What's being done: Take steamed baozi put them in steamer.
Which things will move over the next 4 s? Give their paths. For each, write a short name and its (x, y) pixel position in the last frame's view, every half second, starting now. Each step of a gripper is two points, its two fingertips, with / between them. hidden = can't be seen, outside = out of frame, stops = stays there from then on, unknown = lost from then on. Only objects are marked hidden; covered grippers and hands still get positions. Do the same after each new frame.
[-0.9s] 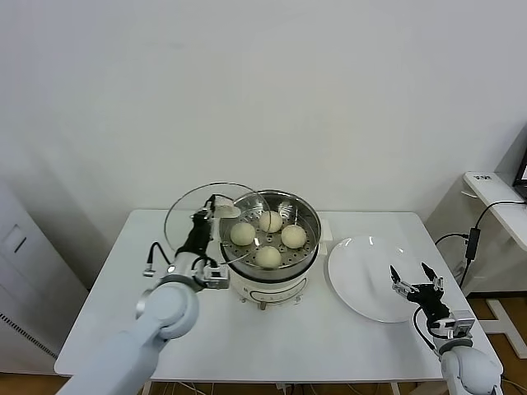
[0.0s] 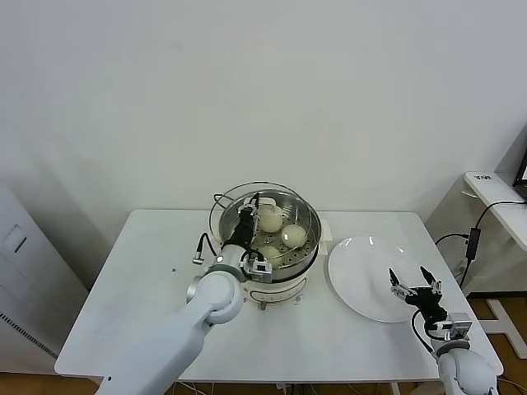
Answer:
glass lid with white handle: (260, 221) (269, 225) (270, 228) stops
robot's left gripper: (254, 196)/(254, 197) (264, 197)/(264, 199) (266, 202)/(266, 203) (264, 205)/(264, 206) (261, 205)/(261, 210) (259, 206)/(268, 228) (204, 196)/(237, 215) (148, 231)/(180, 236) (138, 255)/(168, 258)

